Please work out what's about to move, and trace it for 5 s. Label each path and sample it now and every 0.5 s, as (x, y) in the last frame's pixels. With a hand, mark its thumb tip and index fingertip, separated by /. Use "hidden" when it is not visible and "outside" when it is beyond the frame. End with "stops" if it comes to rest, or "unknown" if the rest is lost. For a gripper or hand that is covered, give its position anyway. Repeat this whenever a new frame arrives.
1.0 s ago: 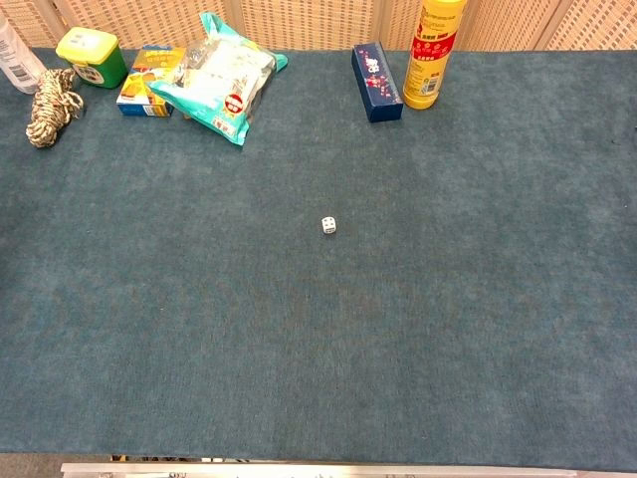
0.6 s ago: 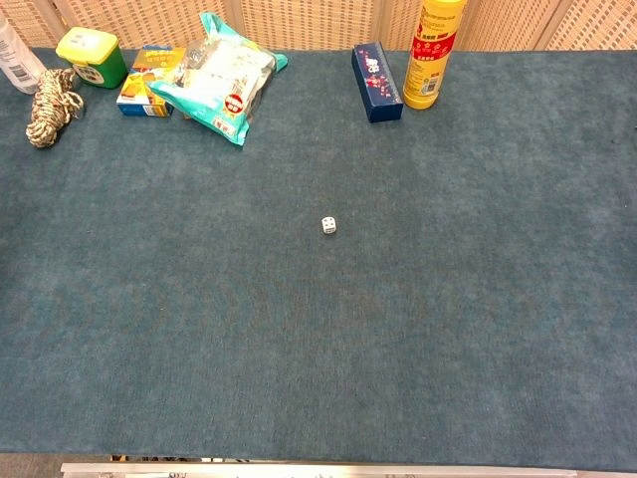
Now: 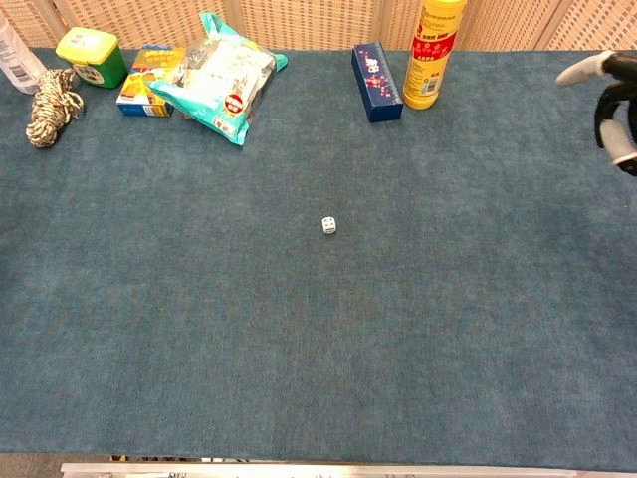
small white die: (328, 225) (328, 225) (328, 225) (328, 225) (328, 225) (333, 224) (342, 231) (346, 234) (349, 239) (350, 247) (349, 251)
robot hand: (606, 124)/(559, 82) (458, 146)/(401, 145) (388, 182)/(345, 190) (363, 212)/(331, 220) (344, 216)/(315, 223) (352, 212)/(324, 220) (379, 205)/(347, 212) (380, 209)/(349, 216) (379, 220)/(348, 229) (393, 215)/(357, 222) (462, 189)/(429, 169)

